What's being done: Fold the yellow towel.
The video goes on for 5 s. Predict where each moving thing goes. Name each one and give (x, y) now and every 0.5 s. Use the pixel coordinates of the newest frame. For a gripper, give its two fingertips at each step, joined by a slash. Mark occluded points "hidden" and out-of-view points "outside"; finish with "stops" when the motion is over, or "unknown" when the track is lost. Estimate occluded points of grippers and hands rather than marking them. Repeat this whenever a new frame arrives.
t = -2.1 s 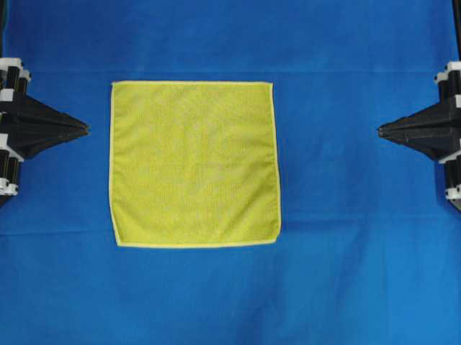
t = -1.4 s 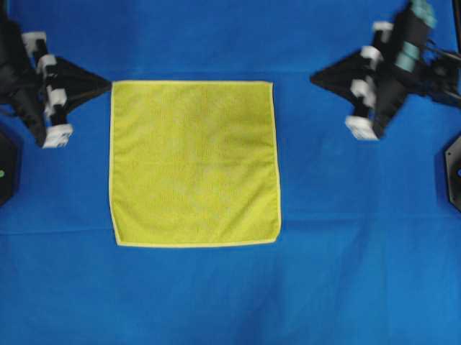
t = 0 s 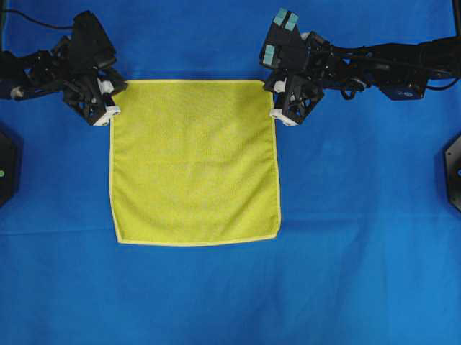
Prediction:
yellow towel: (194, 162) (195, 159) (195, 155) (196, 179) (197, 196) (196, 197) (196, 197) (196, 198) (196, 200) (196, 196) (198, 192)
robot's left gripper: (125, 77)/(129, 84) (127, 74)/(129, 79) (125, 73)/(127, 78) (128, 152)/(128, 158) (128, 229)/(127, 234) (131, 235)/(130, 241) (130, 198)/(127, 239) (125, 153)/(123, 195) (122, 146)/(126, 182) (122, 158)/(123, 167) (124, 160)/(125, 167)
robot's right gripper: (263, 89)/(268, 77) (265, 84)/(270, 71) (265, 79)/(270, 66) (267, 149)/(269, 136) (275, 214)/(276, 199) (272, 219)/(273, 204) (273, 230)/(273, 185) (268, 169)/(276, 128) (266, 167)/(275, 130) (269, 157)/(272, 145) (273, 159)/(276, 147)

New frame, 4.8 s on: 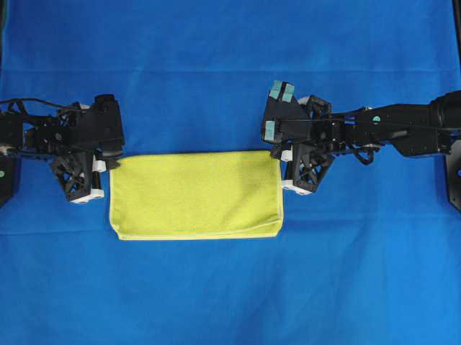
yellow towel: (196, 196) (202, 188) (211, 172) (223, 156) (237, 140) (257, 133) (297, 141) (313, 147) (283, 147) (277, 148) (271, 150)
robot's left gripper: (122, 159)/(123, 166) (124, 157)/(124, 165) (123, 155)/(124, 163) (156, 190)/(154, 199) (236, 216)/(233, 226) (259, 222)/(257, 231) (336, 238)/(334, 247) (305, 236)/(303, 245) (253, 229)/(251, 237) (252, 226)/(249, 243) (249, 208)/(241, 249)
robot's right gripper: (269, 160)/(272, 148) (280, 154)/(283, 140) (287, 157)/(289, 142) (287, 82)/(292, 69) (253, 35)/(259, 21) (245, 32)/(251, 17) (323, 39)/(330, 25) (307, 58)/(313, 45) (257, 62)/(262, 49) (251, 64)/(257, 51) (249, 77)/(263, 38)

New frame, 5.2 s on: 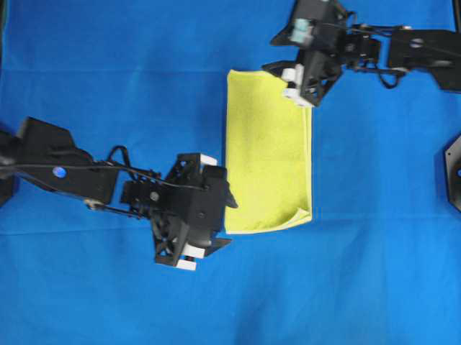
yellow towel: (269, 152) (269, 152) (269, 152) (269, 152) (269, 152) (268, 149) (268, 146) (269, 143) (269, 146) (269, 163) (268, 178)
robot's left gripper: (242, 205)/(233, 247) (215, 163)/(208, 209) (169, 127)/(166, 172) (187, 116)/(187, 161) (219, 57)/(230, 94) (227, 47)/(241, 77) (233, 62)/(236, 68) (230, 58)/(232, 64) (229, 58)/(231, 64) (221, 137)/(222, 144) (216, 192)/(215, 199)
robot's right gripper: (258, 74)/(273, 33) (313, 106)/(326, 59) (343, 141)/(351, 97) (332, 129)/(342, 85) (303, 85)/(321, 49) (294, 90)/(312, 59) (298, 80)/(304, 69) (301, 75)/(307, 63) (301, 73)/(308, 61) (306, 140)/(311, 127) (304, 191)/(308, 177)

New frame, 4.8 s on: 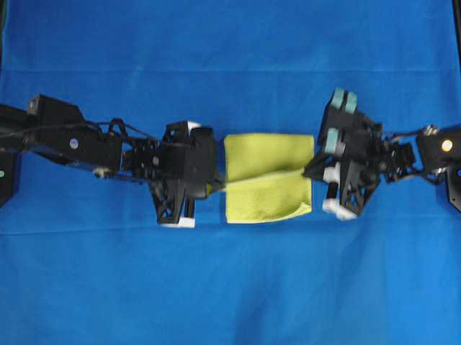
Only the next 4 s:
robot's left gripper: (218, 182)/(217, 189) (220, 196)/(219, 203) (225, 194)/(222, 215) (227, 188)/(221, 225) (210, 173)/(202, 215) (142, 151)/(133, 196) (89, 146)/(81, 189) (85, 146)/(76, 188) (85, 143)/(77, 184)
robot's right gripper: (307, 178)/(311, 164) (303, 195)/(306, 181) (301, 216)/(307, 185) (309, 216)/(316, 176) (342, 182)/(349, 136) (400, 149)/(406, 100) (407, 170)/(407, 124) stops

